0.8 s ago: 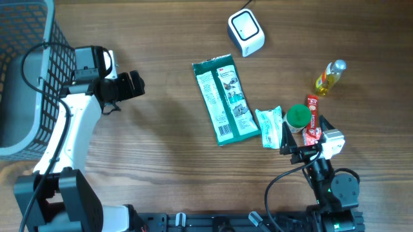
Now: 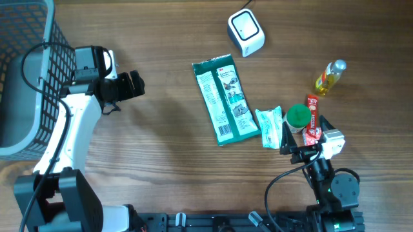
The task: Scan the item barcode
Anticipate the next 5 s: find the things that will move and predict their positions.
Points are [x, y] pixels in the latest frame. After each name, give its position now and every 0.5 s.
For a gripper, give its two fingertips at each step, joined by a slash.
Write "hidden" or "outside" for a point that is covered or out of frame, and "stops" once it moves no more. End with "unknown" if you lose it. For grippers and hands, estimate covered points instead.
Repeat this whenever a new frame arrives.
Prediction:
robot's left gripper: [113, 93]/[142, 84] [113, 93]/[142, 84] [113, 93]/[142, 84] [113, 93]/[142, 84] [113, 93]/[142, 84] [113, 93]/[142, 84] [82, 76]/[119, 68] [65, 123]/[110, 120] [65, 122]/[114, 129] [80, 115]/[118, 116] [102, 126]/[133, 119]

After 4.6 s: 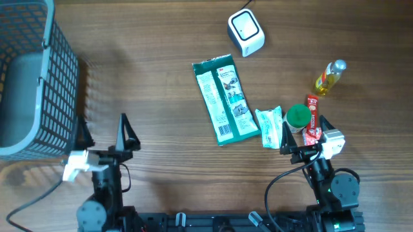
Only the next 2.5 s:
robot's left gripper: [84, 115]/[120, 113] [104, 125]/[135, 120] [107, 123]/[141, 122] stops

